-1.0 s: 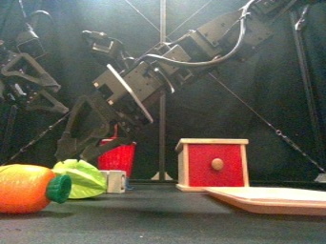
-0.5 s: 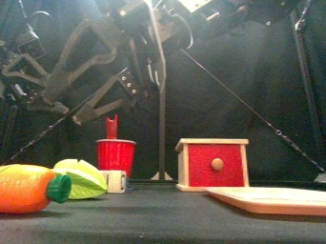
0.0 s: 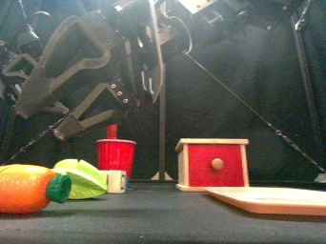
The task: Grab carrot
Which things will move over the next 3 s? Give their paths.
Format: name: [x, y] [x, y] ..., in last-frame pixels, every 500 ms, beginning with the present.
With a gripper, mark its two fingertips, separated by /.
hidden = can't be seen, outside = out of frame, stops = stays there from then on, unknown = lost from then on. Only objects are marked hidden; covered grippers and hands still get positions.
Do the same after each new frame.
right gripper: [19, 115]/[58, 137] [12, 139]/[47, 155] [4, 162]/[36, 172] [0, 180]/[30, 186] [0, 187]/[30, 192] [0, 190]/[30, 195] [0, 191]/[30, 195]

